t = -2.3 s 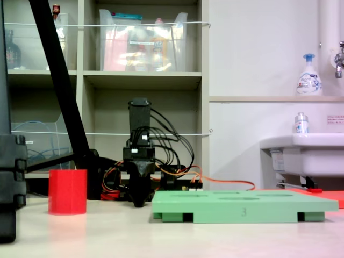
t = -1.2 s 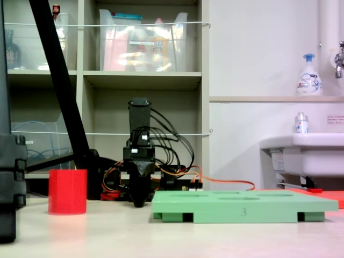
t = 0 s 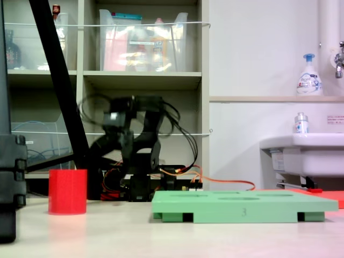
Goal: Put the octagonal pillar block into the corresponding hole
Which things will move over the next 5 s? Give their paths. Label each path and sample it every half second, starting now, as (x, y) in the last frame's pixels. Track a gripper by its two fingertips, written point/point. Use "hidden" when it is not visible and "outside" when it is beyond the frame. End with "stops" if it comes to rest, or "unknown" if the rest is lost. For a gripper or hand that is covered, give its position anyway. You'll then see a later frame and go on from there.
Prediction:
red octagonal pillar block: (68, 192) (68, 192) (68, 192) (68, 191) (69, 191) (74, 184) (85, 168) (128, 161) (180, 156) (217, 158) (231, 168)
black robot gripper: (86, 164)/(121, 177) (60, 125)/(111, 149) (44, 147)/(103, 170) (45, 160)/(99, 177) (45, 172)/(95, 183) (52, 173)/(97, 182) (69, 156)/(108, 166) (112, 152)/(152, 157) (161, 150)/(204, 149) (195, 154)/(241, 148) (208, 165)/(254, 157)

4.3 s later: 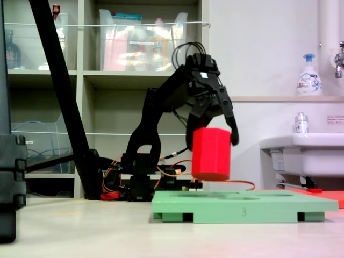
red octagonal pillar block: (211, 154) (226, 164) (237, 172) (237, 172) (238, 179) (238, 181) stops
black robot gripper: (190, 149)/(235, 145) (203, 161)/(249, 153) (213, 170)/(260, 161) (213, 169)/(260, 162) (213, 176)/(260, 171) (213, 178)/(260, 173) (213, 178)/(261, 173) (209, 174)/(261, 173) (199, 165)/(259, 169) (193, 154)/(259, 161) (199, 146)/(263, 152)

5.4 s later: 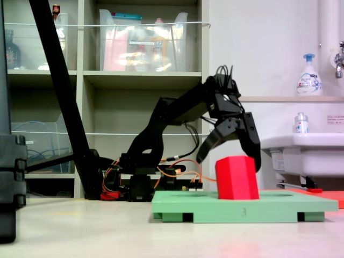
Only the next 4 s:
red octagonal pillar block: (238, 183) (238, 182) (238, 187) (238, 191) (238, 195) stops
black robot gripper: (199, 162)/(257, 171) (194, 180)/(254, 185) (206, 145)/(245, 148) (218, 110)/(237, 111) (212, 67)/(215, 66) (117, 49)/(119, 52) (110, 112)/(112, 114) (130, 179)/(131, 180) (136, 206)/(138, 206)

